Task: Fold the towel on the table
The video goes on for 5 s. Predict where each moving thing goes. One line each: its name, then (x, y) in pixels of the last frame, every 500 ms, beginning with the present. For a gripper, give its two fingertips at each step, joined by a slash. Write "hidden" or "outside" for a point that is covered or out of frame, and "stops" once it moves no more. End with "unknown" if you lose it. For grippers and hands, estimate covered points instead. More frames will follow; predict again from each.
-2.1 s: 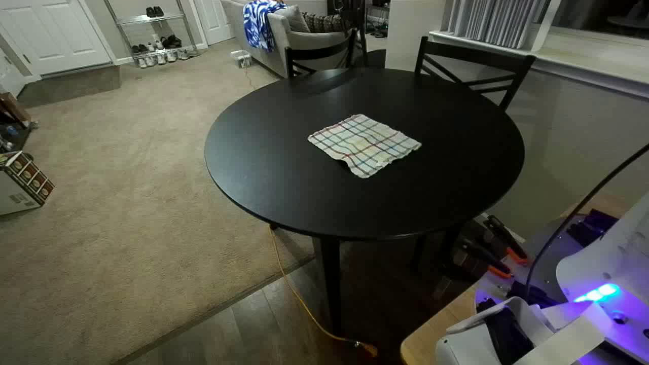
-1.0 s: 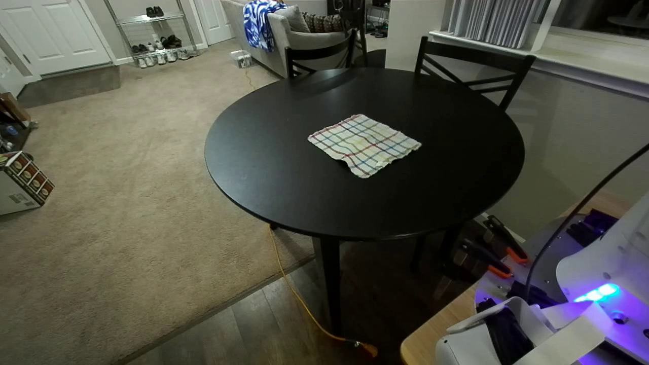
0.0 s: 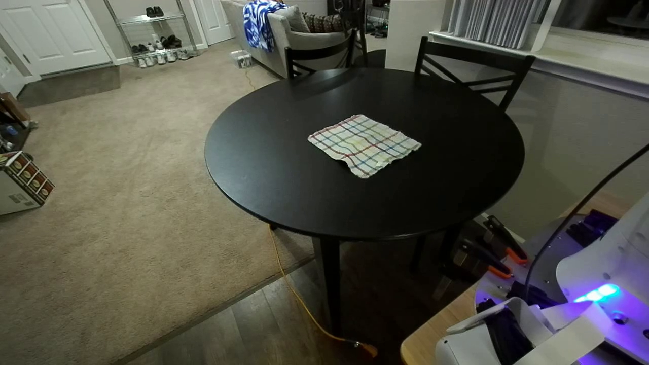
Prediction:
gripper: outside (401, 42)/(376, 57) (397, 84)/(375, 100) (395, 96)/(374, 112) (387, 109)/(366, 127) (373, 147)/(353, 169) (363, 138)/(346, 163) (358, 136)/(343, 161) (359, 143)/(345, 167) (357, 147)/(346, 166) (352, 154)/(348, 162)

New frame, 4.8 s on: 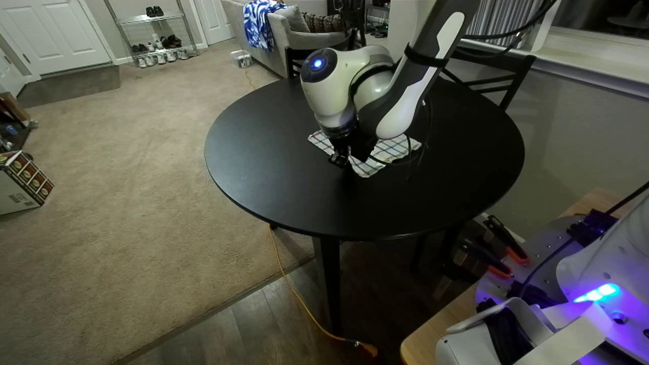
gripper: (354, 151)/(347, 163) (350, 158)/(350, 159) (347, 157)/(347, 158) (352, 150)/(352, 151) (357, 150)/(356, 150) (365, 140)/(364, 141) (375, 138)/(374, 139) (383, 132)/(383, 132) (389, 120)/(388, 120) (397, 126)/(389, 129) (402, 126)/(384, 136)

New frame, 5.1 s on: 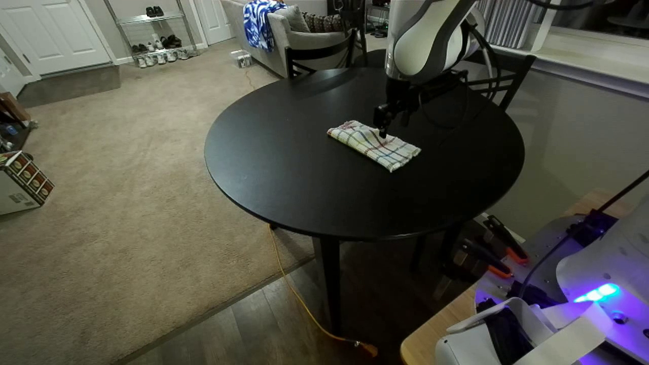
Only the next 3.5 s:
gripper: (403, 126)/(383, 137) (389, 134)/(367, 145) (381, 136)/(359, 147) (373, 133)/(351, 143) (379, 131)/(356, 141) (400, 127)/(375, 139) (412, 124)/(385, 137) unknown

